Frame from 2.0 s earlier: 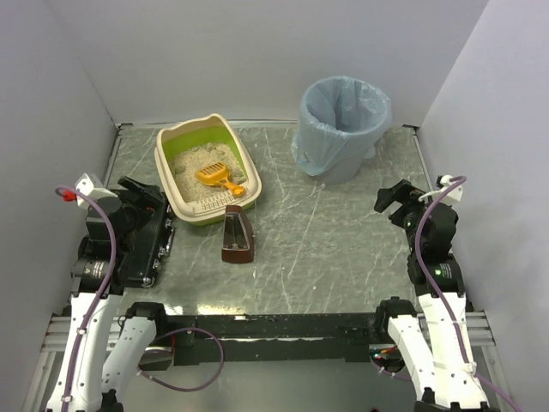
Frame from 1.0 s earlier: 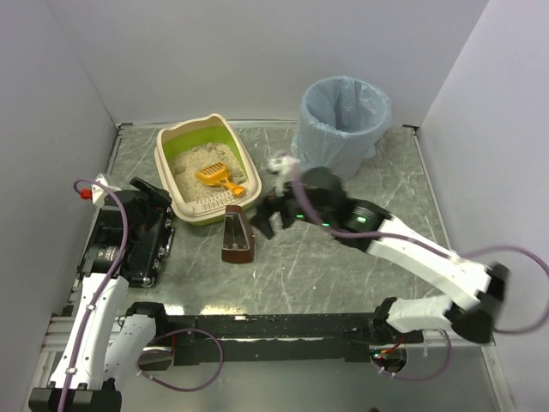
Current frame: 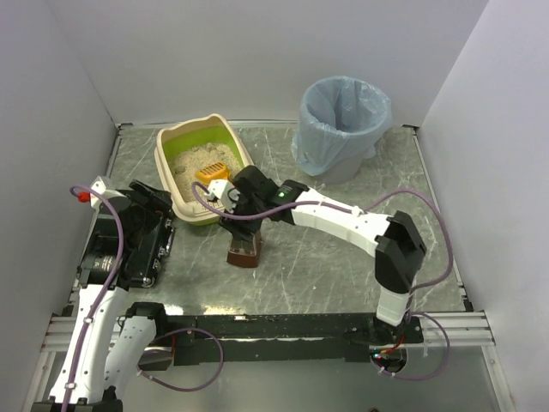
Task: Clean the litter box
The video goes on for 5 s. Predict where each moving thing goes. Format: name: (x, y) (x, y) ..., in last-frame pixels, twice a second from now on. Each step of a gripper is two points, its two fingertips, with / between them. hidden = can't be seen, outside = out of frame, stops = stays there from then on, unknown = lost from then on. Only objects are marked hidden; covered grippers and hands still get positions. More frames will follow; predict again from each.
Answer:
brown wooden metronome: (245, 241) (333, 225) (390, 223) (400, 225) stops
beige and green litter box: (208, 169) (208, 169) (208, 169) (208, 169) (208, 170) (228, 183) (257, 213) (266, 223) stops
orange slotted litter scoop: (218, 178) (218, 178) (218, 178) (218, 178) (219, 178) (236, 192) (266, 225) (275, 235) (276, 238) (275, 238) (282, 236)
robot's left gripper: (148, 215)/(168, 193) (155, 210)/(175, 189) (158, 191)/(181, 172) (158, 182)/(182, 167) (169, 179)/(174, 177) (185, 187)/(189, 186) (216, 210)/(220, 210) (224, 221)/(228, 220) (217, 215)/(246, 211) (202, 208)/(233, 202) (209, 208)/(238, 205)
robot's right gripper: (236, 237)/(243, 219) (335, 205)/(354, 203) (394, 208)/(415, 215) (395, 197)/(424, 210) (398, 179)/(428, 193) (378, 182)/(409, 191) (301, 230)/(322, 212) (278, 263)/(295, 242) (281, 268)/(297, 250) (285, 269)/(295, 259) (287, 265)/(298, 258)

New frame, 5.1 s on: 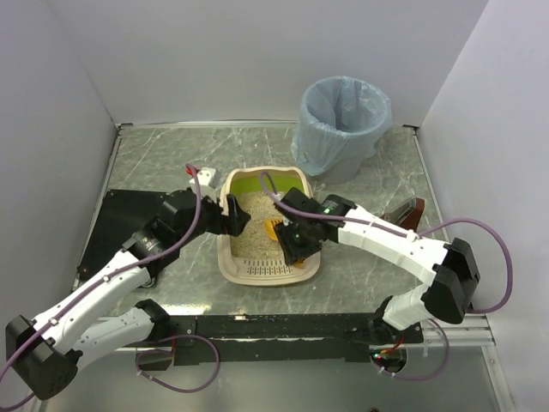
orange slotted litter scoop: (285, 236) (286, 231) (287, 229) (278, 236) (271, 240) (271, 239) (272, 239) (273, 237) (292, 231) (295, 192) (298, 206)
robot's left gripper: (223, 210)/(250, 216) (269, 213)/(278, 241) (292, 227)/(288, 256) (298, 248)/(297, 249) (299, 246)/(299, 248) (301, 247)/(300, 248) (300, 246)/(300, 247) (300, 244)/(297, 250) (294, 210)/(296, 238) (228, 176)/(259, 179) (202, 205)/(231, 200)
robot's right gripper: (288, 263)/(300, 257) (290, 246)/(301, 246) (293, 240)/(302, 242) (295, 234)/(303, 237) (302, 236)/(316, 220) (295, 236)/(305, 223) (296, 239)/(304, 229) (296, 236)/(298, 233) (313, 228)/(316, 226) (304, 197)/(309, 195) (296, 202)/(300, 200)

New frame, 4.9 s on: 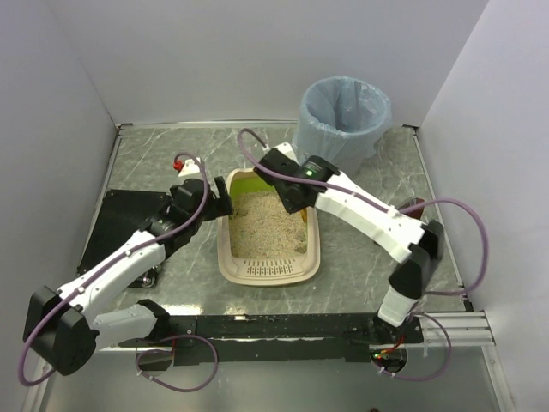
beige and green litter box: (269, 226) (269, 226) (269, 226) (269, 226) (269, 226) (266, 224) (268, 224) (270, 223) (273, 224) (278, 226) (280, 226)
orange slotted litter scoop: (298, 206) (293, 204) (279, 207) (283, 209) (272, 215) (266, 216) (266, 214) (265, 212) (267, 211) (275, 209) (279, 207)
robot's left gripper: (201, 204)/(230, 199) (207, 205)/(235, 201) (206, 209)/(234, 205) (212, 215)/(238, 212) (218, 224)/(244, 220) (223, 224)/(231, 223) (227, 218)/(231, 217) (229, 219)/(233, 219) stops
robot's right gripper: (298, 204)/(303, 202) (284, 202)/(288, 200) (270, 201)/(274, 199) (289, 202)/(293, 202) (280, 215)/(284, 215) (277, 225)/(281, 227) (276, 223)/(279, 225) (275, 225)/(278, 227) (277, 224)/(280, 225) (286, 222)/(289, 224) (294, 220)/(296, 222)

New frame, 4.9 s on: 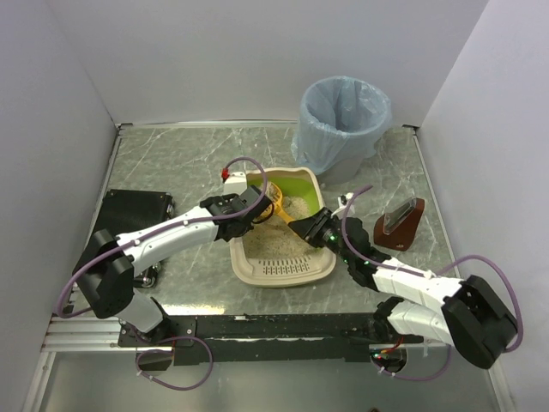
beige and green litter box: (281, 227) (275, 223) (270, 225) (266, 227) (265, 227) (265, 227) (265, 227) (270, 221) (278, 214) (284, 209) (286, 208)
orange slotted litter scoop: (278, 206) (283, 209) (281, 211) (278, 214) (280, 211) (282, 207) (284, 202) (290, 202) (296, 195) (301, 180) (325, 140)
robot's left gripper: (234, 222)/(238, 222) (227, 222)/(231, 221) (221, 225)/(225, 224) (219, 225)/(223, 224) (218, 224)/(222, 224) (217, 225)/(221, 224) (217, 225)/(221, 224) (221, 222)/(224, 221) (232, 212)/(236, 211) (239, 207)/(243, 206) (240, 207)/(243, 206)
robot's right gripper: (290, 222)/(293, 224) (298, 226)/(300, 228) (305, 225)/(306, 227) (303, 228)/(304, 229) (311, 224)/(312, 225) (313, 222)/(313, 223) (313, 220)/(314, 221) (318, 220)/(319, 221) (323, 218)/(324, 219) (332, 199)/(333, 200) (350, 166)/(351, 169)

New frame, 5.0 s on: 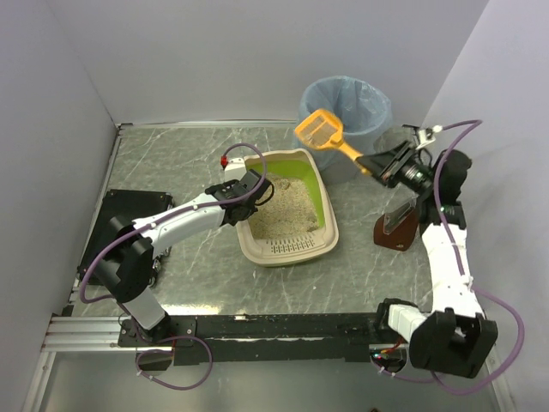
orange slotted litter scoop: (328, 136) (373, 87) (365, 102) (371, 87) (300, 181) (303, 201) (295, 195) (288, 190) (283, 188) (280, 188) (286, 192)
robot's right gripper: (357, 158)/(358, 161) (393, 109)/(395, 112) (362, 118)/(367, 119) (381, 112)/(386, 113) (319, 193)/(323, 194) (311, 205)/(315, 207) (298, 197)/(302, 199) (287, 211)/(291, 213) (284, 210)/(286, 212) (286, 212)/(288, 214) (298, 220)/(300, 222)

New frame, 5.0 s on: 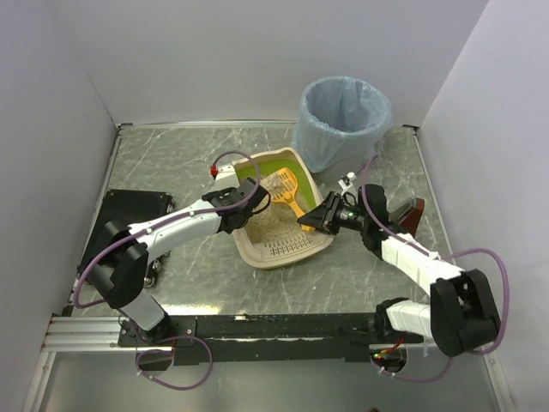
orange slotted litter scoop: (287, 192) (289, 185) (287, 188) (288, 197) (285, 193) (288, 190) (290, 181) (305, 137) (348, 95) (356, 94) (354, 91)
robot's right gripper: (298, 220)/(300, 222) (306, 218)/(308, 220) (307, 220)/(307, 222) (310, 222)/(309, 226) (310, 220)/(310, 221) (312, 224)/(313, 225) (312, 214)/(313, 216) (324, 173)/(325, 175) (364, 124)/(365, 127) (363, 126)/(368, 127) (374, 125)/(380, 124)

